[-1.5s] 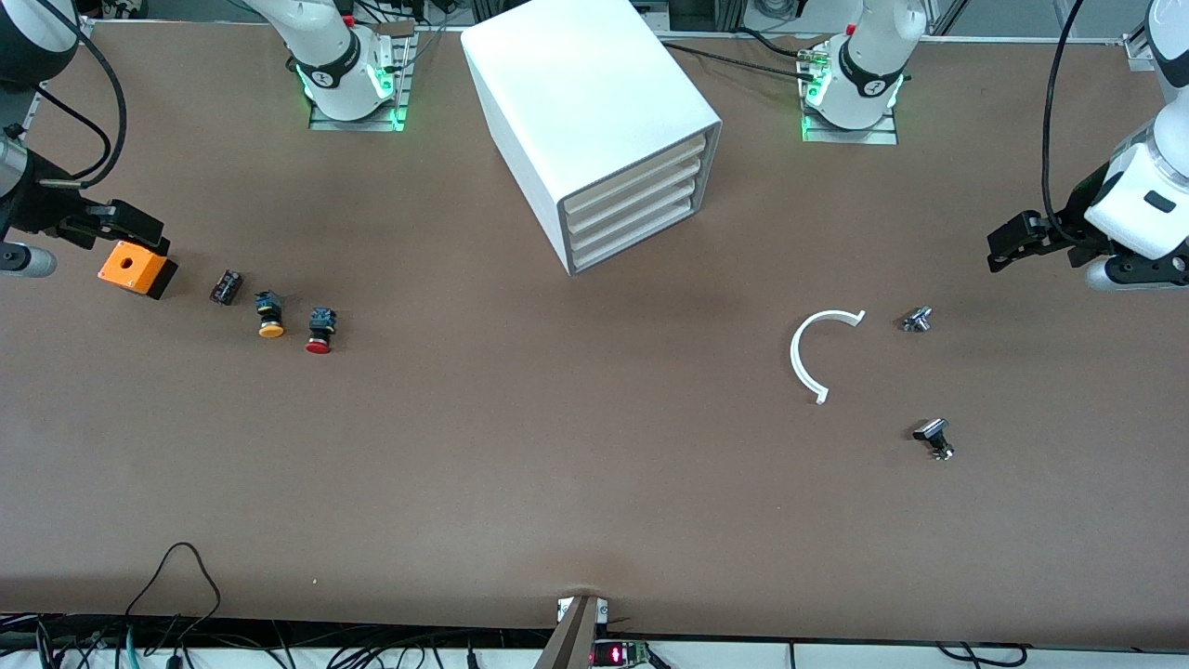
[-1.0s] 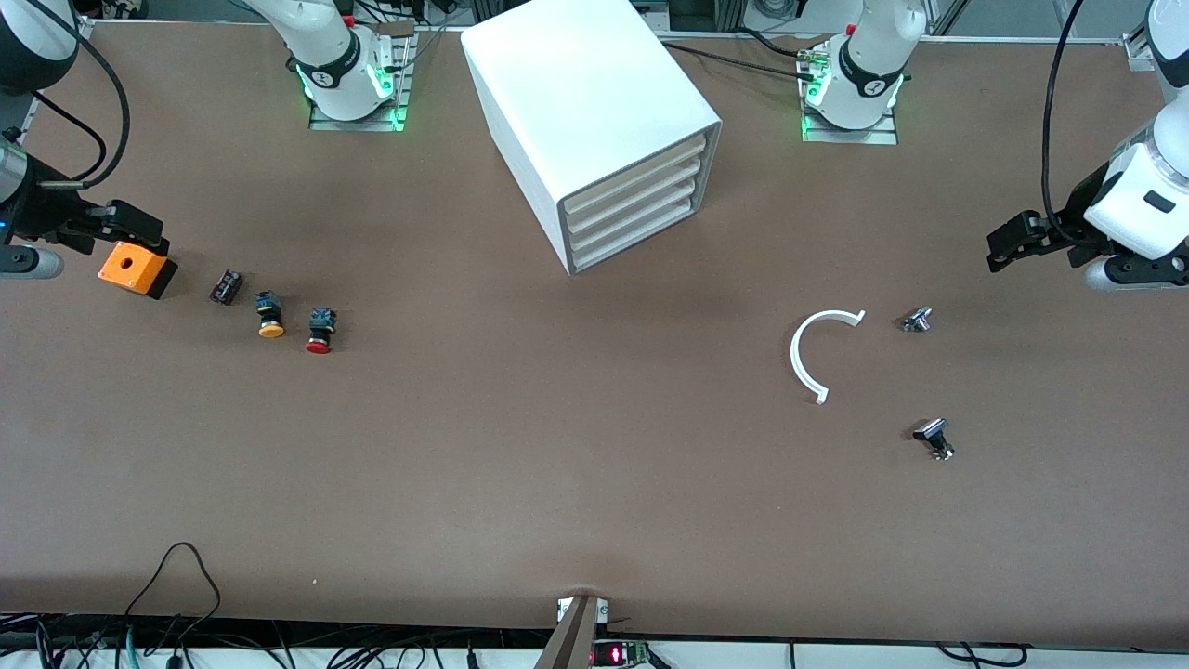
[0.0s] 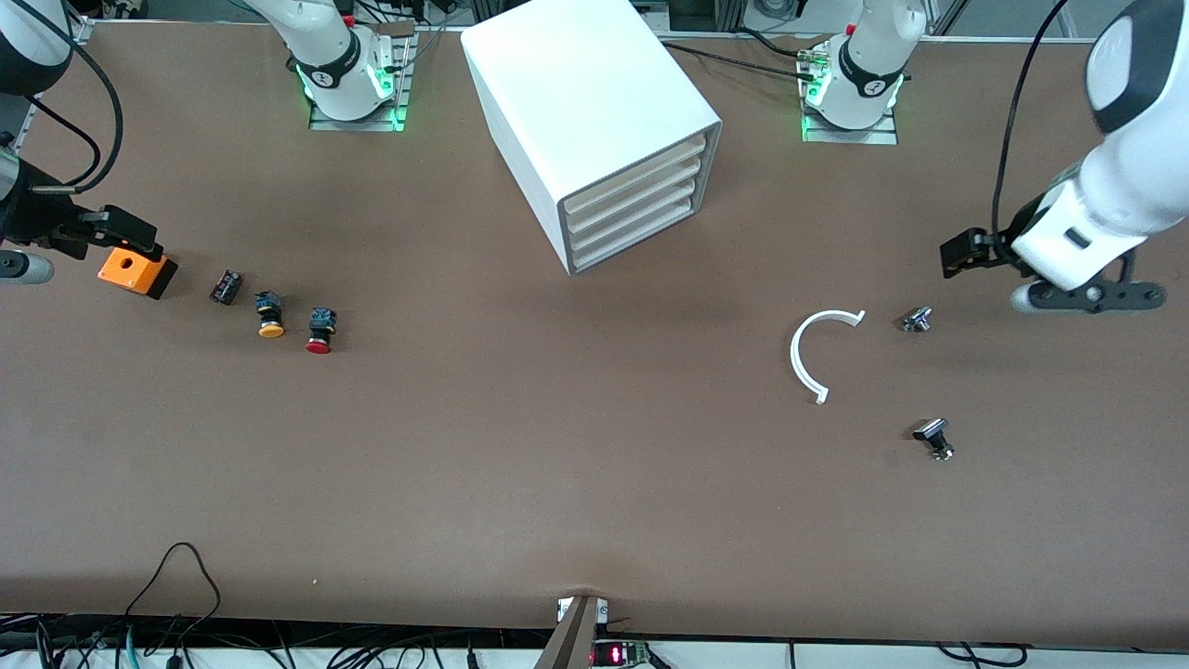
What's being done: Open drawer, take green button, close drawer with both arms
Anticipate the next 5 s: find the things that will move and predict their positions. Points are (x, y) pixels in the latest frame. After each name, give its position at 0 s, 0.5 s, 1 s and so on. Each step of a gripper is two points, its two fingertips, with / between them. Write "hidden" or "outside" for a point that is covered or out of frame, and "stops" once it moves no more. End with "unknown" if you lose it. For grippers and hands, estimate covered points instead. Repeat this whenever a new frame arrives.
white drawer: (606, 191) (606, 191) (606, 191) (606, 192) (608, 194) (609, 195) (655, 247) (661, 257) stops
robot's left gripper: (945, 271)/(1016, 270) (815, 261)/(866, 266) (699, 217)/(734, 224) (671, 203)/(699, 217) (646, 196)/(667, 207) (655, 211)/(665, 217) (702, 270)/(708, 273) (715, 305)/(738, 314) (866, 338)/(912, 359) (1012, 253)/(1086, 271) (1005, 246)/(1080, 251)
robot's right gripper: (86, 253)/(156, 256) (102, 269)/(170, 271) (113, 289)/(181, 288) (186, 305)/(253, 296) (274, 318)/(337, 300) (361, 324)/(422, 296) (469, 328)/(521, 288) (556, 311)/(587, 259) (615, 276)/(630, 222) (642, 266)/(645, 215) (653, 291)/(655, 244)

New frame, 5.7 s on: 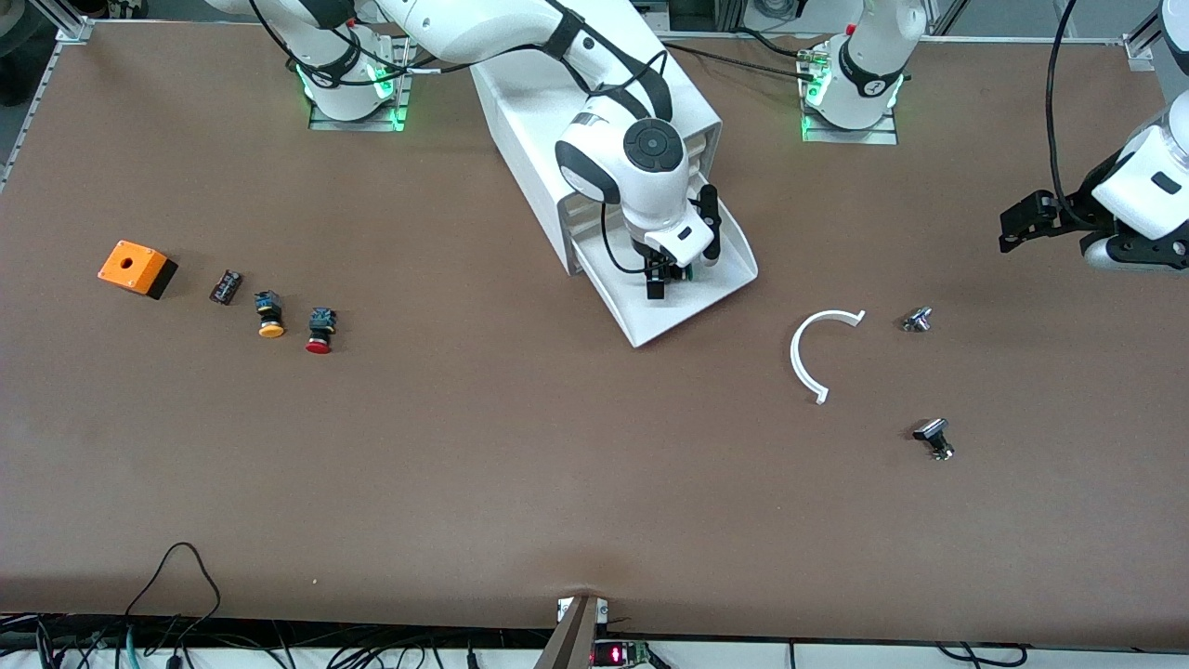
green push button: (669, 271) (669, 271) (669, 274) (673, 278) (670, 282) (644, 300) (517, 357) (465, 367) (426, 368) (387, 370) (383, 352)
robot's left gripper: (1005, 246)/(1079, 249) (1005, 245)/(1080, 248) (1001, 243)/(1076, 246) (1001, 243)/(1075, 246) (1001, 242)/(1075, 246) (1001, 242)/(1077, 245) (1003, 243)/(1079, 247) (970, 262)/(1044, 261) (859, 303)/(920, 285) (750, 359)/(798, 334) (709, 346)/(755, 326)
robot's right gripper: (654, 294)/(654, 248) (657, 297)/(656, 252) (660, 295)/(659, 261) (660, 293)/(659, 275) (674, 288)/(672, 269) (628, 312)/(634, 291) (491, 361)/(509, 341) (389, 393)/(413, 380) (386, 380)/(409, 374) (374, 367)/(397, 364) (377, 347)/(398, 344)

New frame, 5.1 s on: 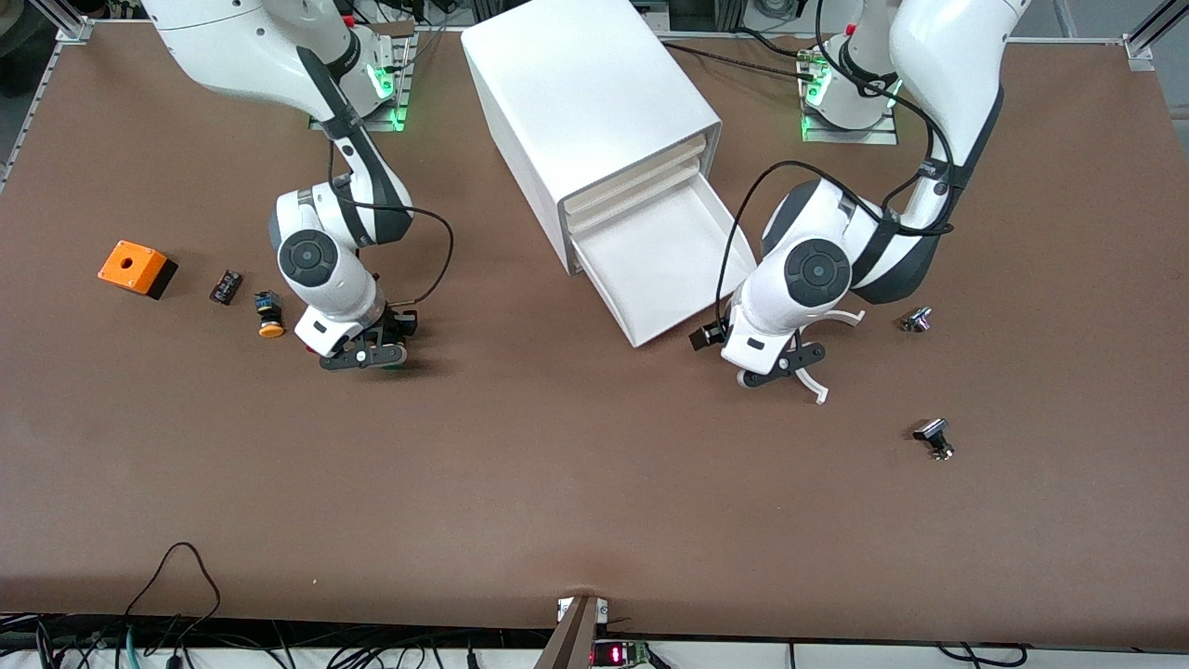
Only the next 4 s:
white drawer: (661, 258) (661, 258) (644, 235) (615, 201) (606, 191) stops
robot's left gripper: (704, 340)/(751, 321) (695, 344)/(740, 326) (674, 315)/(717, 299) (639, 249)/(681, 235) (633, 237)/(676, 223) (633, 233)/(675, 220) (693, 308)/(734, 292) (830, 311)/(882, 308) (959, 238)/(1038, 242)
robot's right gripper: (377, 342)/(398, 339) (362, 341)/(388, 337) (336, 349)/(387, 342) (291, 346)/(350, 341) (212, 322)/(275, 325) (109, 291)/(178, 298) (104, 300)/(174, 307) (109, 289)/(178, 295) (84, 286)/(155, 287)

